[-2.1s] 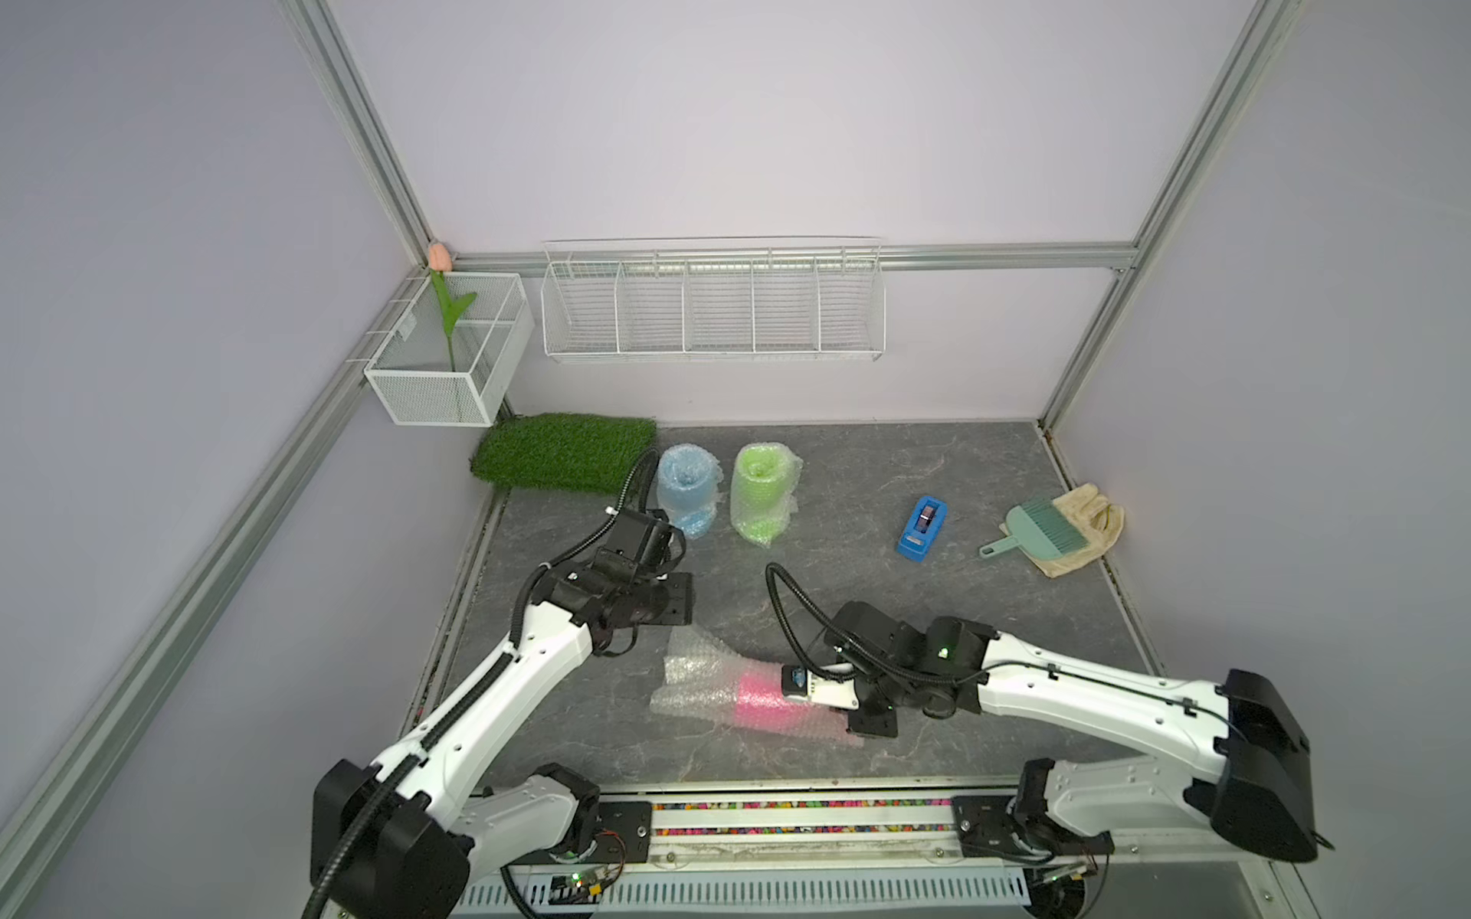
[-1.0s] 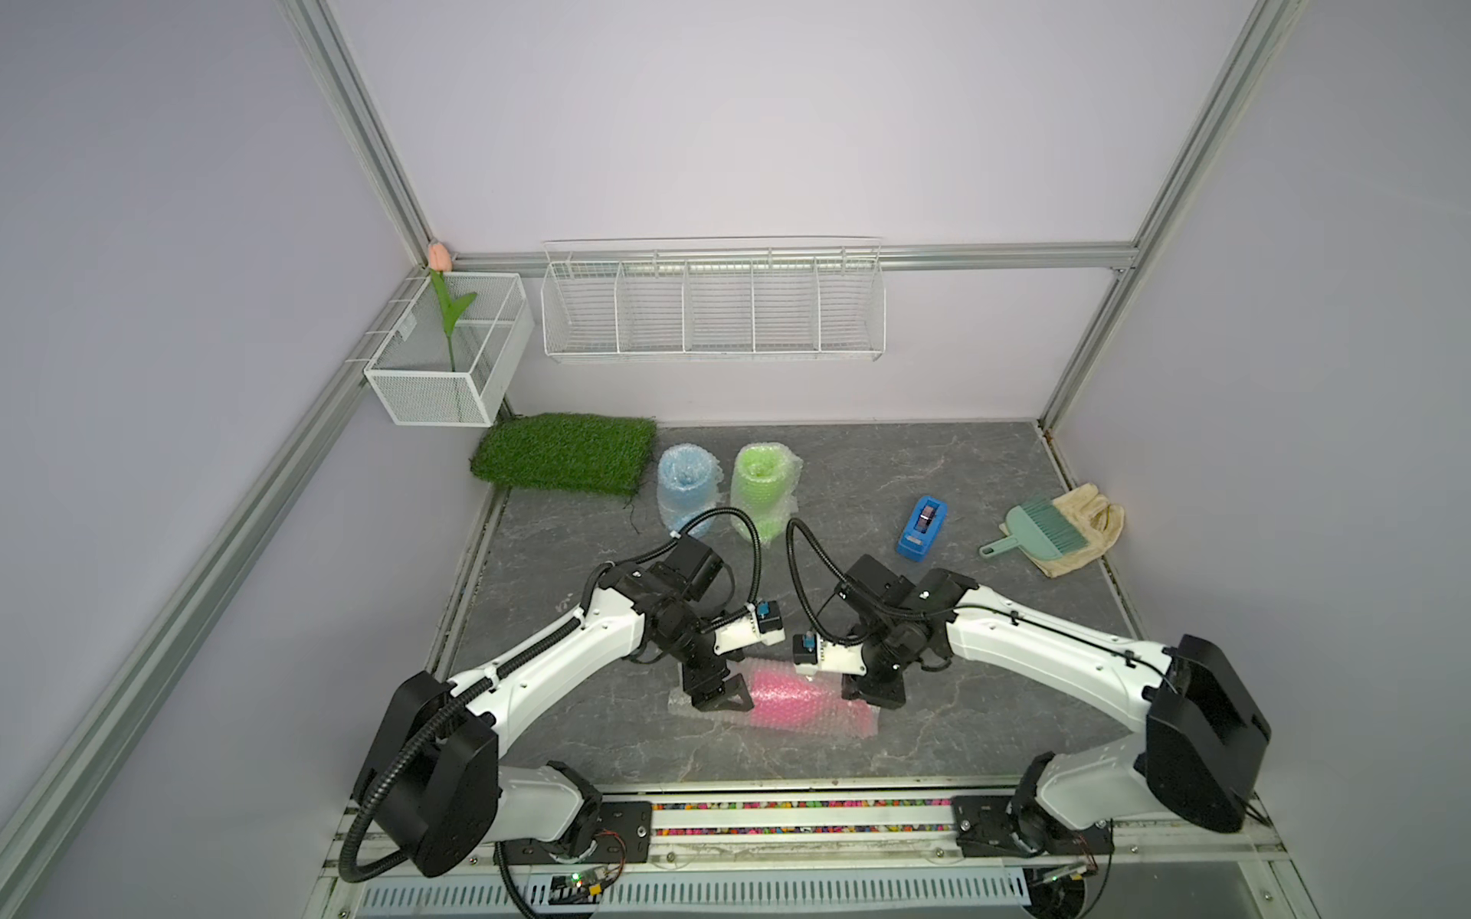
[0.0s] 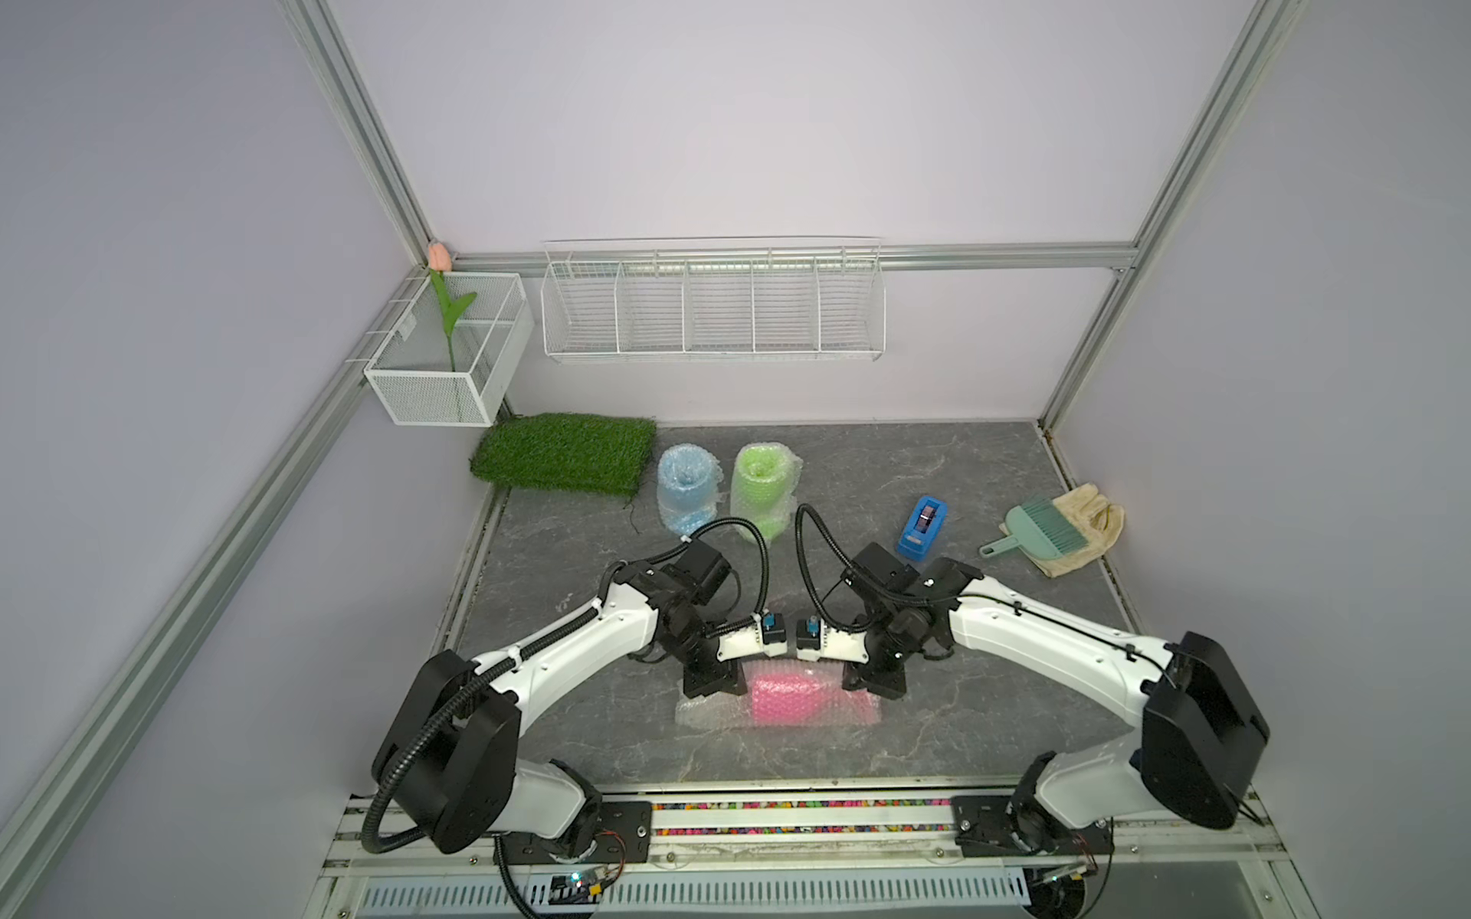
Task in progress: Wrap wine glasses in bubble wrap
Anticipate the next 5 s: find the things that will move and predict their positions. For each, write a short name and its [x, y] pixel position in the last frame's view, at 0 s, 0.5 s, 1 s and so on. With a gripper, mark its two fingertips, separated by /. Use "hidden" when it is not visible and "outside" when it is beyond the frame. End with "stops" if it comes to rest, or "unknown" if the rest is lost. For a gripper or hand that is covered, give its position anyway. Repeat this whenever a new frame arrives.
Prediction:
robot's right gripper: [847, 687]/[847, 685] [847, 685]/[847, 661] [880, 561]/[894, 553] [921, 526]/[930, 535] [918, 524]/[926, 536] [913, 524]/[916, 531] [914, 526]/[915, 527] [910, 522]/[911, 524] [894, 561]/[894, 563] [872, 621]/[873, 622] [860, 634]/[868, 645]

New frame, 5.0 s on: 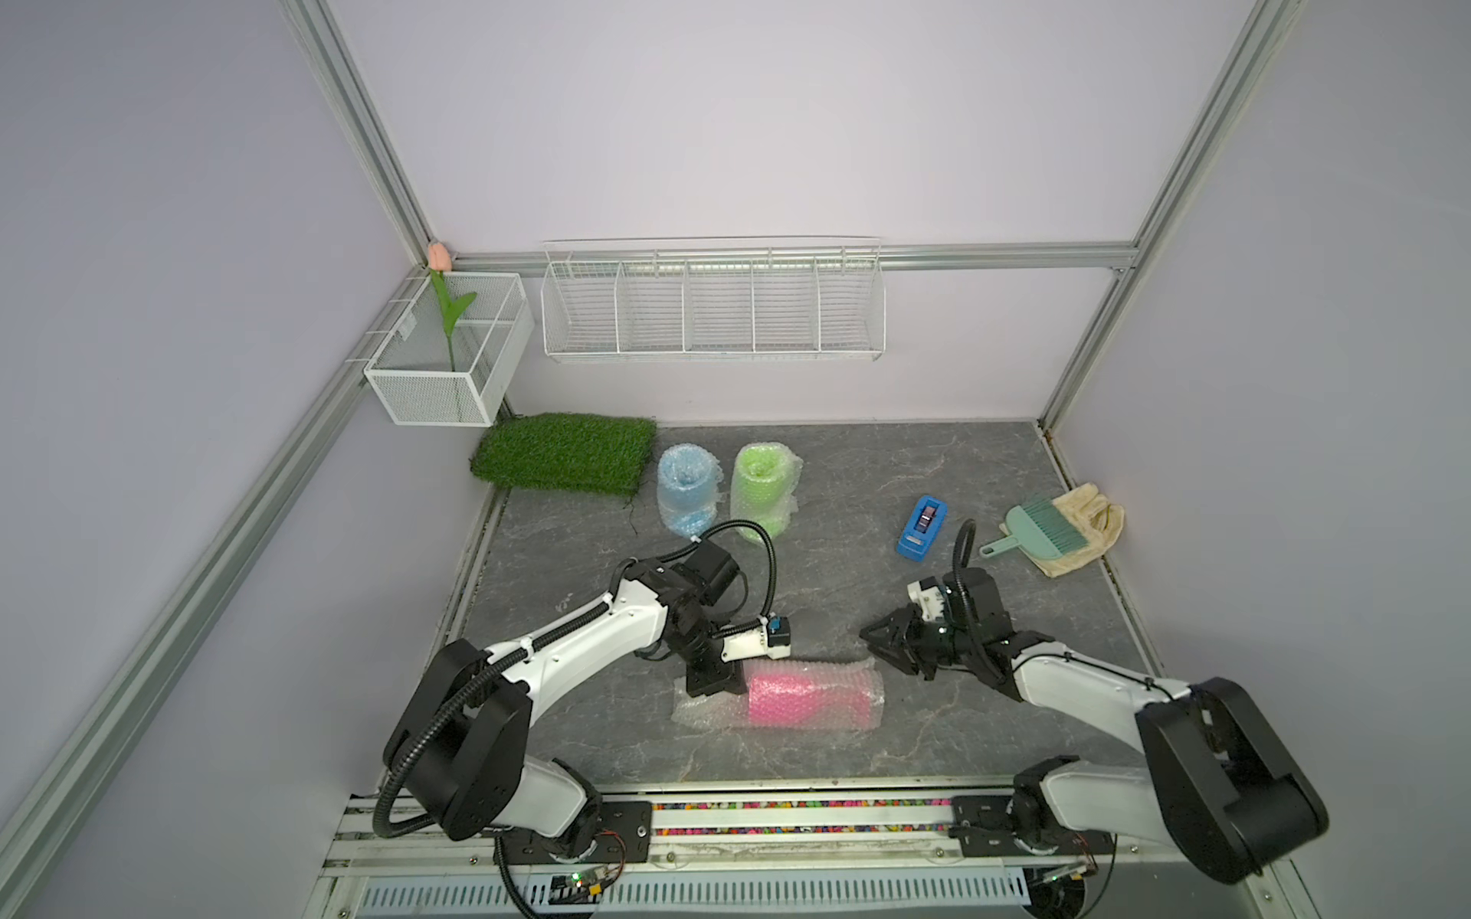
robot's right gripper: [860, 634]/[868, 645] [911, 570]/[921, 583] [910, 544]/[918, 558] [901, 543]/[903, 549] [904, 549]/[905, 550] [904, 551]/[905, 552] [910, 565]/[910, 566] [894, 522]/[895, 522] [876, 558]/[878, 558] [853, 633]/[855, 632] [806, 680]/[808, 678]

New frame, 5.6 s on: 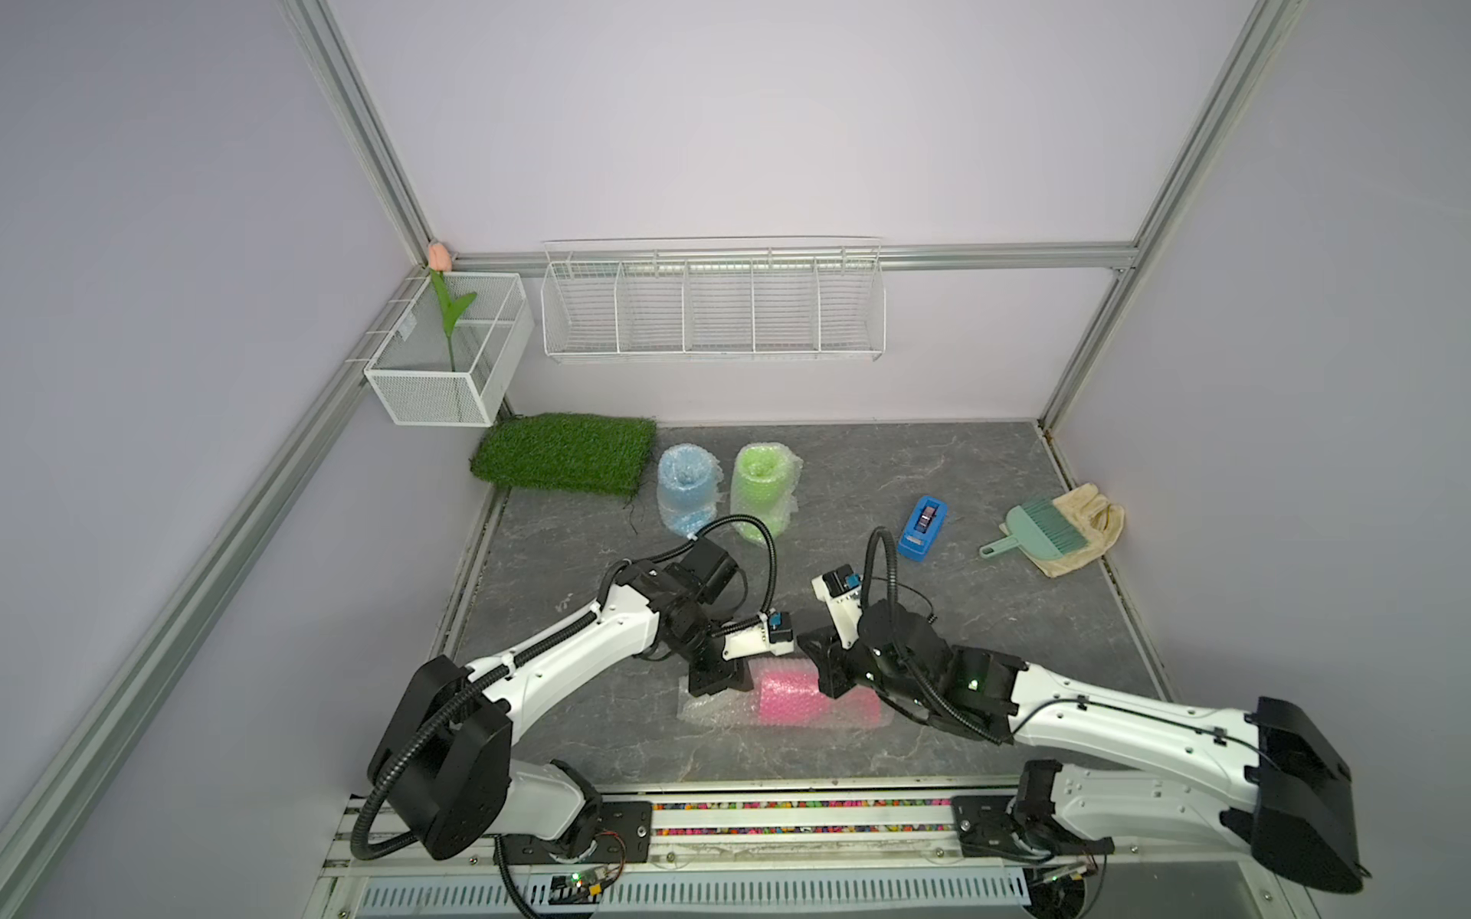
robot's left gripper: [749, 686]/[749, 688] [749, 686]/[749, 688] [744, 682]/[744, 684] [742, 681]/[742, 682] [742, 679]/[742, 681] [742, 679]/[742, 681] [741, 668]/[742, 682] [711, 621]/[726, 692] [685, 622]/[705, 702] [699, 640]/[710, 716] [705, 683]/[705, 685]
robot's right gripper: [798, 639]/[799, 638] [801, 625]/[802, 624] [824, 654]/[832, 651] [874, 644]/[907, 636] [828, 681]/[845, 638] [828, 698]/[830, 671] [831, 686]/[831, 684] [846, 666]/[846, 664] [869, 668]/[869, 665] [876, 689]/[875, 686] [870, 684]/[870, 681]

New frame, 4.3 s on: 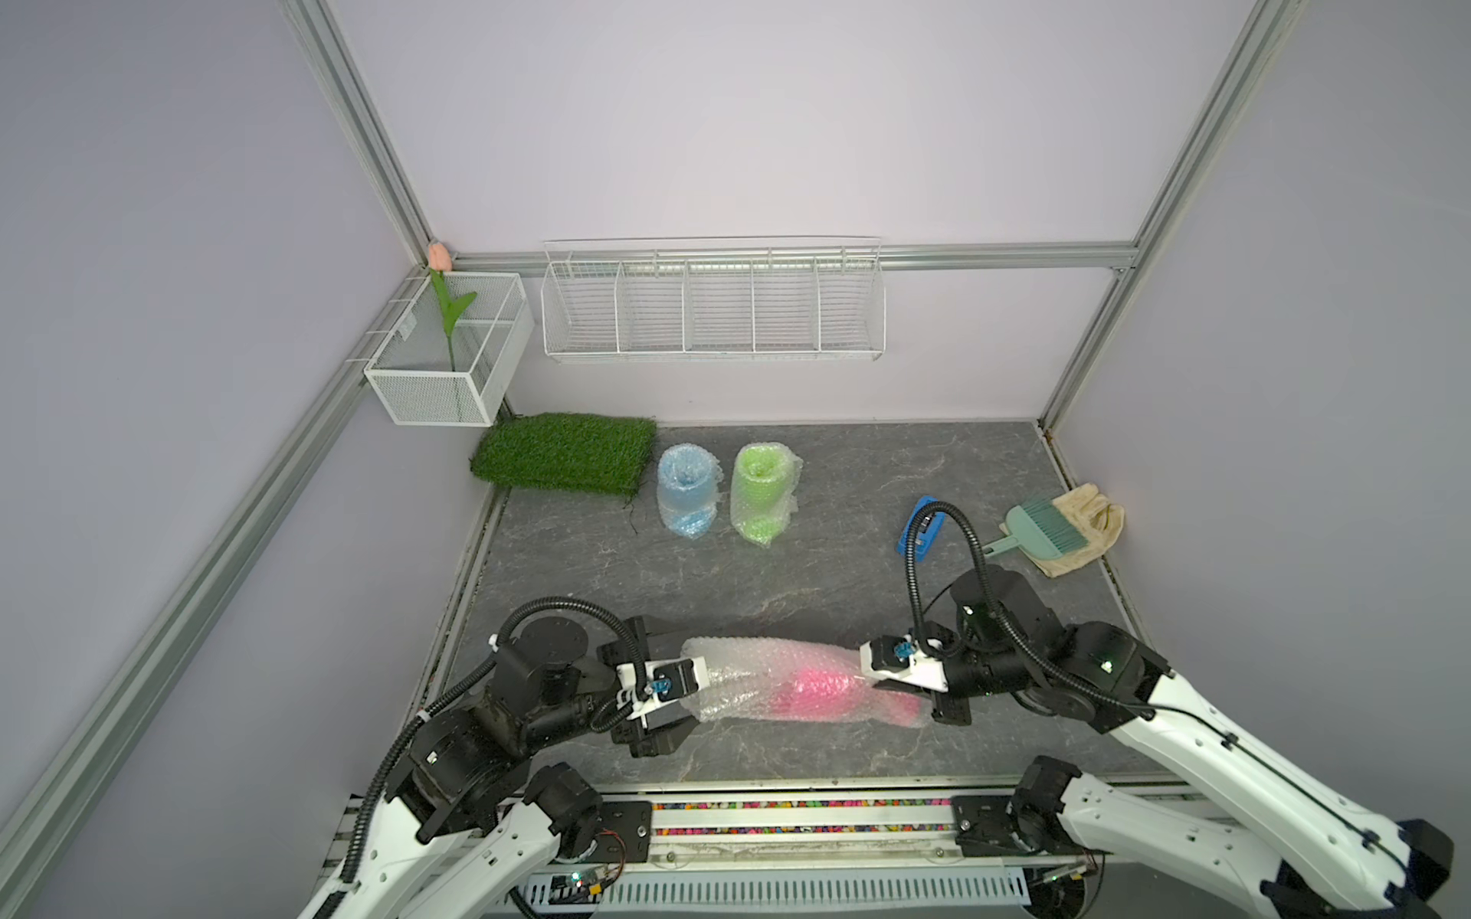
pink wine glass in bubble wrap: [807, 682] [807, 686] [779, 683] [770, 676] [767, 667] [765, 664] stops
robot's left gripper: [689, 627]/[707, 709] [705, 671]/[708, 697] [698, 669]/[698, 672] [715, 648]/[715, 651] [743, 646]/[743, 648] [762, 659]/[763, 661] [771, 666]/[771, 667] [773, 661]/[773, 663] [766, 630]/[774, 655] [724, 594]/[748, 613] [720, 620]/[741, 629]
robot's right gripper: [875, 684]/[875, 682] [875, 688]/[875, 685] [834, 684]/[834, 681] [766, 685]/[766, 683] [778, 675]/[779, 672] stops

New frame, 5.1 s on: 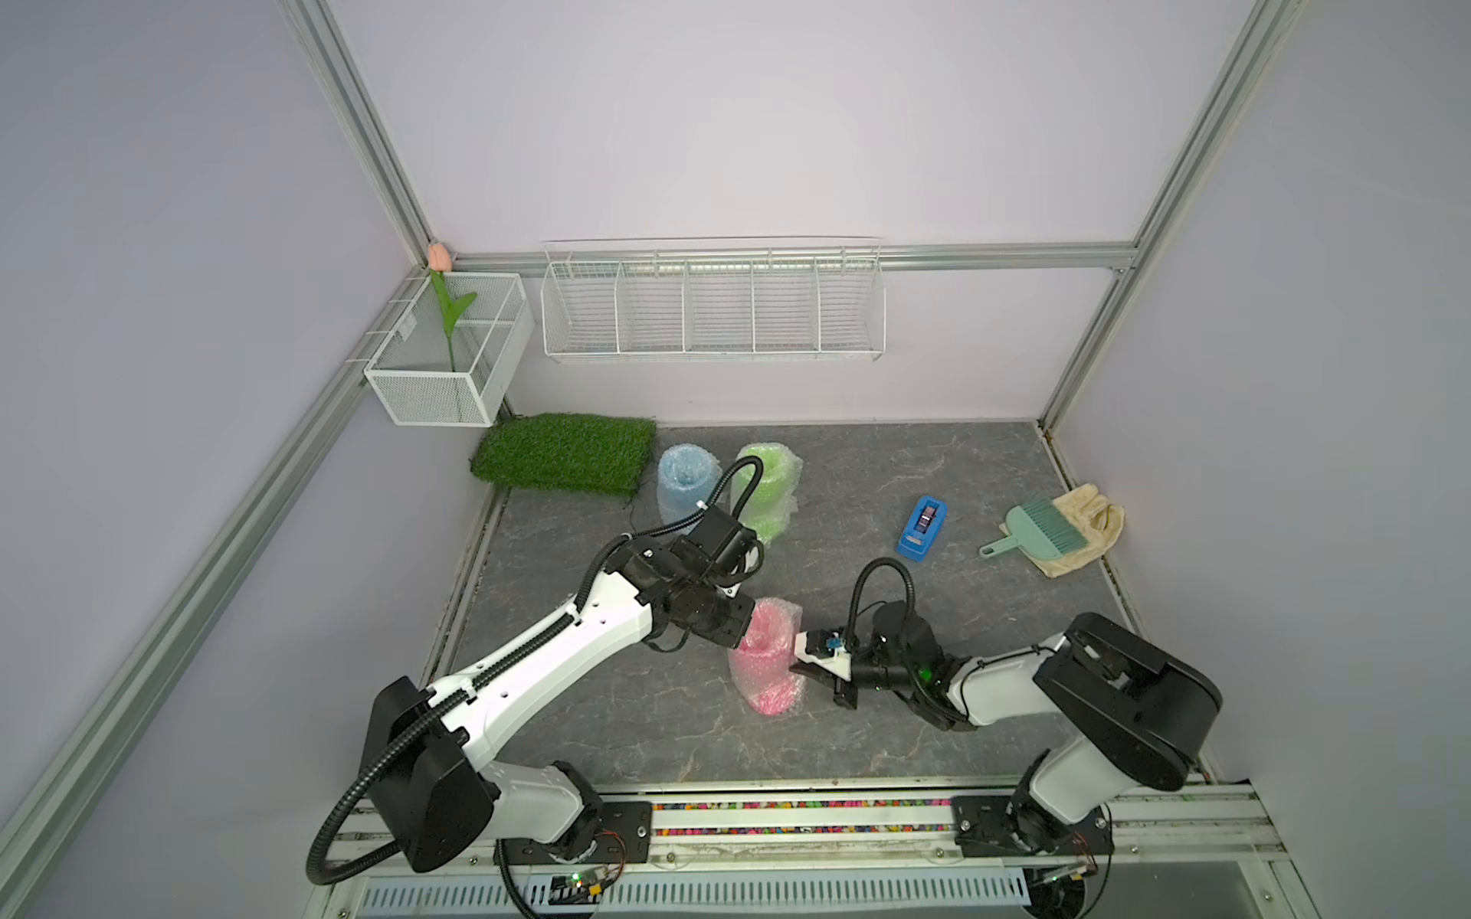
pink wine glass in bubble wrap: [765, 655] [765, 645] [767, 637] [774, 640] [794, 617] [823, 577] [852, 536] [856, 505] stops
robot's left gripper: [728, 622]/[739, 627] [727, 616]/[729, 617] [736, 604]/[738, 605] [749, 609]/[751, 610] [754, 610]/[756, 610] [756, 592]/[773, 600] [725, 568]/[762, 581] [702, 582]/[740, 593] [689, 583]/[728, 593] [622, 573]/[684, 578] [569, 585]/[629, 585]
robot's right gripper: [787, 667]/[788, 665] [804, 671]/[809, 639] [801, 582]/[818, 573] [792, 597]/[808, 594] [793, 611]/[805, 608] [815, 601]/[817, 601] [883, 518]/[885, 518] [884, 473]/[885, 473] [872, 461]/[897, 457] [915, 469]/[970, 464] [964, 561]/[1015, 566]

